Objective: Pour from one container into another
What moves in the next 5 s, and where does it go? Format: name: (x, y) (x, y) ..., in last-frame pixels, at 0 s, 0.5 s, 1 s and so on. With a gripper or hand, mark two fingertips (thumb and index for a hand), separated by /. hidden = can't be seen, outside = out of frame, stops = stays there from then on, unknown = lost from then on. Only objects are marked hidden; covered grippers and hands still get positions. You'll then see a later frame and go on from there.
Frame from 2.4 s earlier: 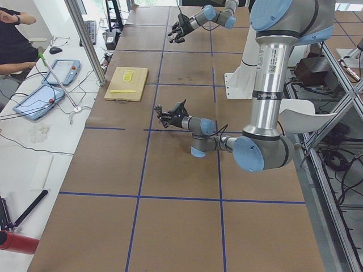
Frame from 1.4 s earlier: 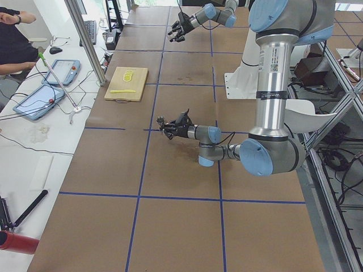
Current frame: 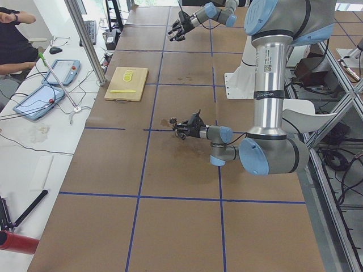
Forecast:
human hand on the right: (1, 14)/(0, 17) (1, 13)/(0, 16) (1, 12)/(0, 15) (1, 11)/(0, 14) (9, 15)/(9, 17) (23, 22)/(26, 22) (36, 29)/(42, 27) (44, 32)/(50, 31) (49, 35)/(54, 34) (55, 37)/(59, 37) (39, 29)/(42, 31)
robot's left gripper: (173, 129)/(175, 126) (173, 129)/(175, 127) (174, 129)/(176, 126) (175, 129)/(176, 126) (175, 129)/(177, 126) (176, 129)/(177, 126) (176, 129)/(178, 126) (177, 130)/(180, 125) (177, 131)/(181, 124) (180, 133)/(188, 122) (189, 142)/(198, 131)

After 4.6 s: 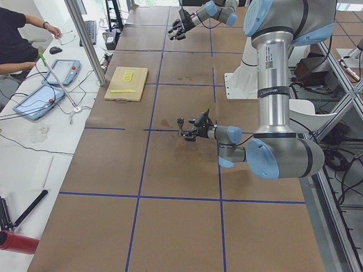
small clear glass: (171, 35) (172, 34) (174, 34) (176, 35) (179, 38) (183, 42) (184, 44) (184, 46) stops
human hand on the left: outside outside (18, 31)/(23, 31) (12, 26)/(16, 26) (10, 25)/(14, 25) (10, 25)/(14, 26) (9, 25)/(13, 26) (8, 24)/(11, 25) (6, 24)/(10, 24) outside outside
human hand on the right: (56, 37)/(60, 38) (36, 28)/(39, 30) (21, 21)/(22, 23) (16, 18)/(16, 16) (13, 17)/(12, 13) (13, 18)/(11, 14) (13, 18)/(12, 14) (14, 19)/(12, 15) (14, 19)/(12, 15) (8, 12)/(7, 7) (9, 13)/(8, 10)
robot's left gripper: (181, 133)/(189, 122) (191, 145)/(199, 134) (186, 165)/(196, 154) (159, 178)/(169, 164) (143, 176)/(151, 160) (139, 177)/(146, 160) (139, 176)/(146, 159) (139, 175)/(146, 158) (139, 174)/(146, 157) stops
robot's right gripper: (169, 40)/(167, 34) (169, 40)/(168, 34) (171, 39)/(170, 34) (173, 38)/(172, 34) (176, 43)/(175, 39) (180, 47)/(179, 43) (182, 50)/(182, 46) (182, 51)/(182, 48) (182, 51)/(182, 47) (183, 52)/(183, 47) (187, 47)/(186, 42)

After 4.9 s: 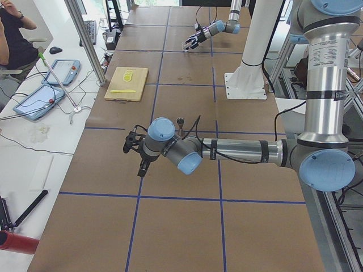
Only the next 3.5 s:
human hand on the right: (4, 7)/(2, 2) (22, 30)/(23, 28) (41, 53)/(44, 53) stops
robot's left gripper: (141, 173)/(147, 156) (140, 173)/(147, 155) (138, 171)/(145, 154) (132, 173)/(140, 155) (138, 172)/(143, 153) (143, 174)/(149, 155) (142, 175)/(148, 156) (141, 177)/(148, 158)
robot's right gripper: (185, 50)/(185, 44) (191, 40)/(190, 36) (184, 22)/(184, 19) (175, 6)/(175, 1) (178, 3)/outside (179, 6)/(177, 2) stops

